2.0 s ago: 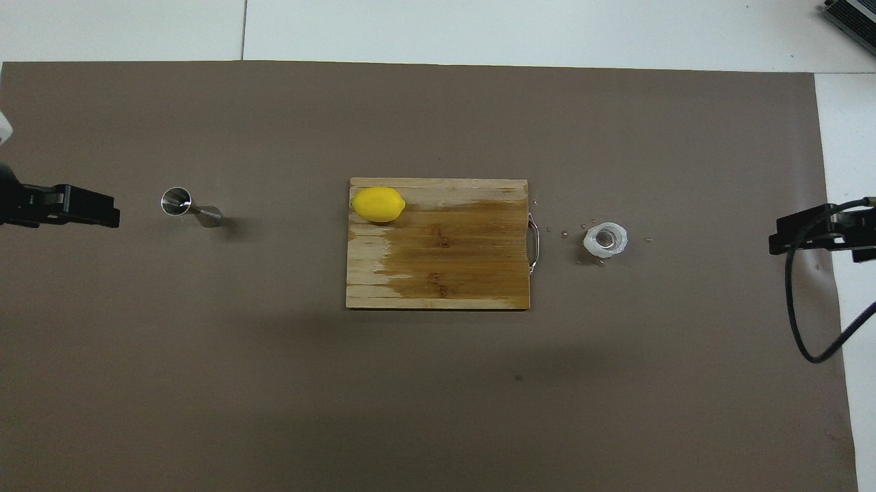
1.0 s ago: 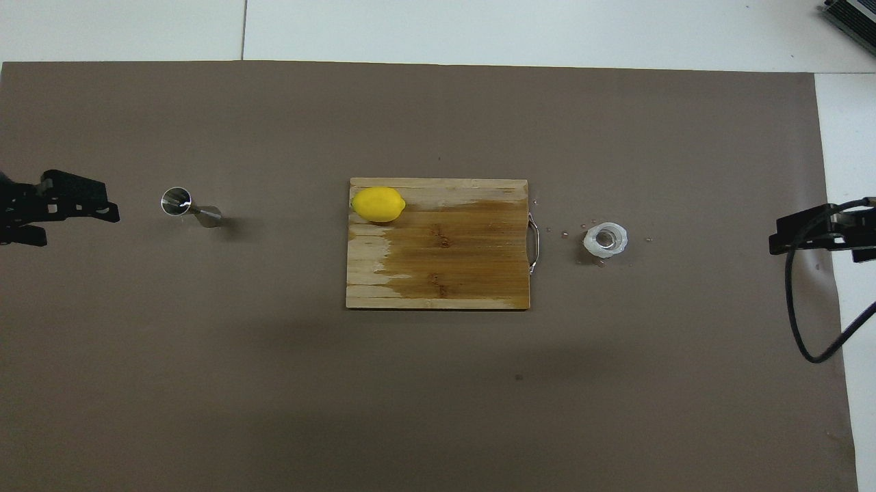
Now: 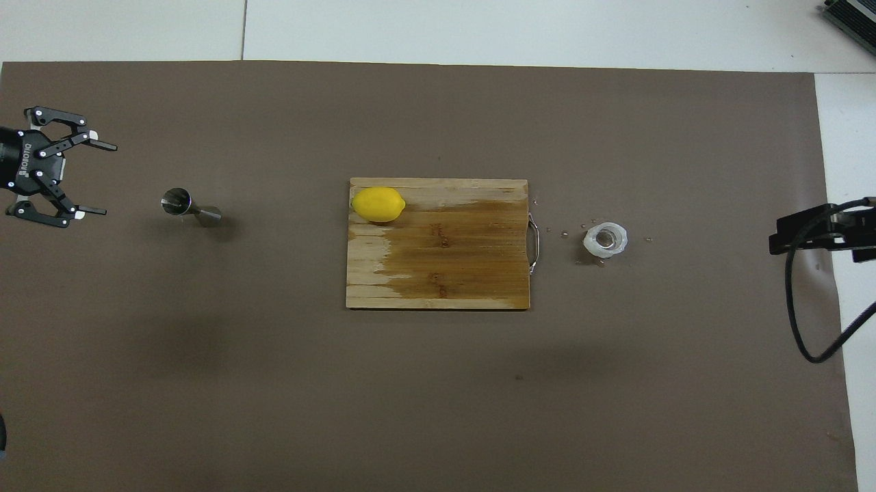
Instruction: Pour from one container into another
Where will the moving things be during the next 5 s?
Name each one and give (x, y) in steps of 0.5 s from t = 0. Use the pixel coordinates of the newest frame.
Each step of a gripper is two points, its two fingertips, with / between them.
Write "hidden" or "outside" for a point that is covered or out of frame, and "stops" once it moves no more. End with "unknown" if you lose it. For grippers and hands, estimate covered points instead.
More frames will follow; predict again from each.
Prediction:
steel jigger: (190, 208) (190, 208) (190, 208) (190, 207) (190, 207) (204, 199) (242, 178) (320, 167) (391, 171) (419, 183) (420, 194)
robot's left gripper: (110, 150)/(100, 209) (131, 165)/(127, 216) (164, 194)/(169, 240) (188, 192)/(197, 237) (187, 189)/(199, 231) (196, 198)/(200, 209) (223, 180)/(228, 191) (333, 162)/(342, 171) (390, 171)/(400, 179) (417, 183)/(426, 192) (420, 194)/(428, 205)

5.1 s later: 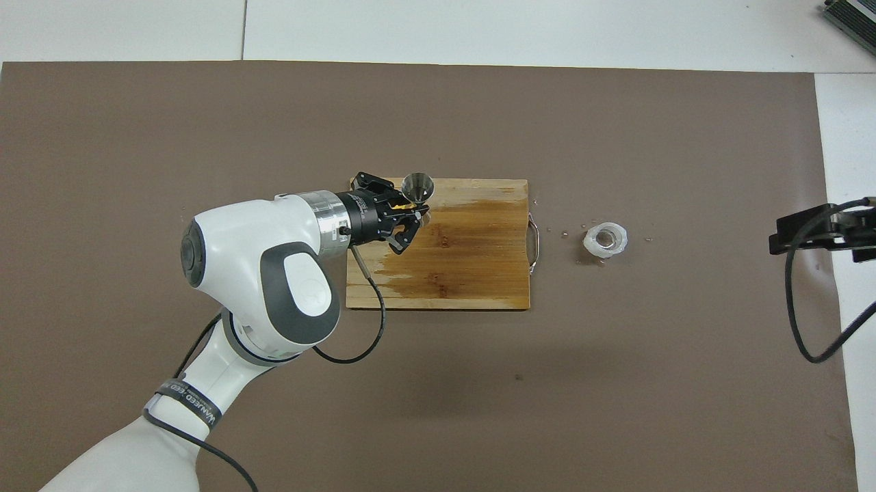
steel jigger: (420, 195) (430, 205) (442, 225) (448, 237) (453, 245) stops
robot's left gripper: (417, 195)/(424, 206) (431, 201)/(439, 211) (443, 221)/(451, 230) (447, 233)/(455, 242) (443, 235)/(457, 251) (428, 214)/(460, 254) (431, 208)/(462, 251) (435, 200)/(468, 246) (448, 176)/(470, 231) (462, 167)/(465, 224) (433, 164)/(404, 213)
robot's right gripper: (855, 252)/(776, 245) (855, 252)/(776, 245) (855, 252)/(776, 245) (855, 252)/(776, 245) (855, 252)/(776, 245) (855, 252)/(776, 245) (855, 252)/(777, 245) outside/(797, 249) (814, 258)/(753, 279) (747, 253)/(711, 299) (695, 227)/(687, 281)

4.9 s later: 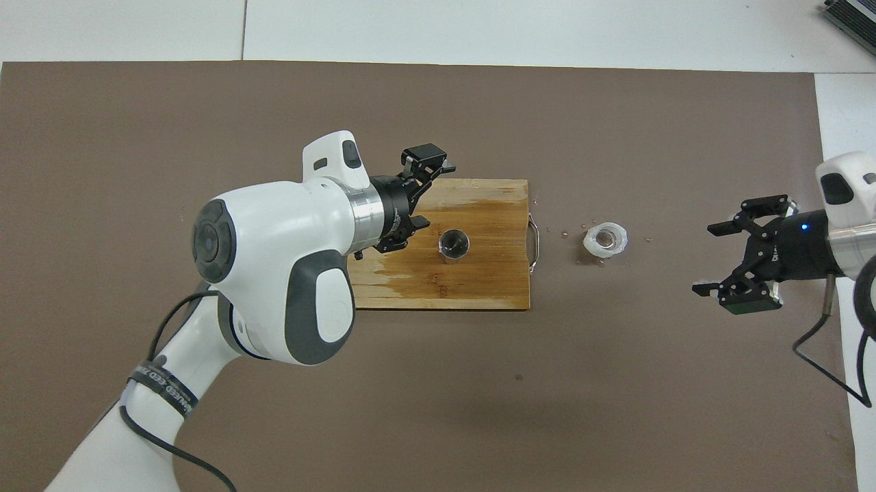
small clear glass cup: (605, 241) (605, 241) (605, 241) (605, 241) (605, 241) (605, 239) (591, 231) (561, 222) (524, 227) hidden hidden
robot's left gripper: (451, 165)/(429, 217) (376, 180)/(332, 214) (238, 205)/(179, 221) (146, 235)/(76, 243) (74, 210)/outside (86, 213)/(9, 219) (95, 234)/(19, 237) stops
robot's right gripper: (713, 234)/(698, 289) (659, 220)/(660, 271) (629, 223)/(634, 271) (608, 217)/(612, 265) (600, 217)/(605, 264) (589, 226)/(592, 252) (579, 225)/(581, 248) (543, 213)/(545, 239) (513, 219)/(514, 246) (485, 217)/(486, 245) (476, 219)/(482, 246)

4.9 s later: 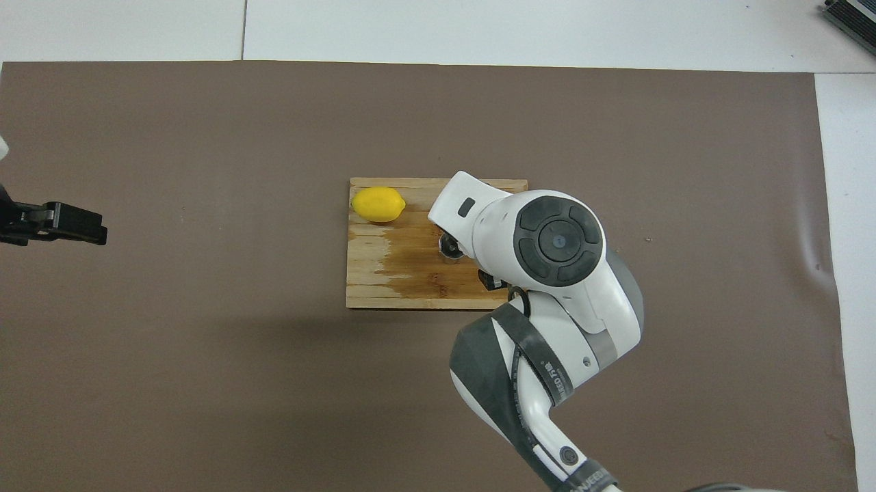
small clear glass cup: hidden hidden hidden hidden hidden (537, 214) (593, 222) (609, 240) stops
robot's right gripper: (474, 221)/(479, 249) (474, 214)/(483, 240) (474, 215)/(483, 241) (476, 217)/(484, 243) (474, 218)/(480, 245) (529, 192)/(531, 221) (583, 209)/(582, 234) (594, 223)/(594, 257) (608, 204)/(604, 254) (635, 220)/(614, 262) (694, 234)/(647, 259)

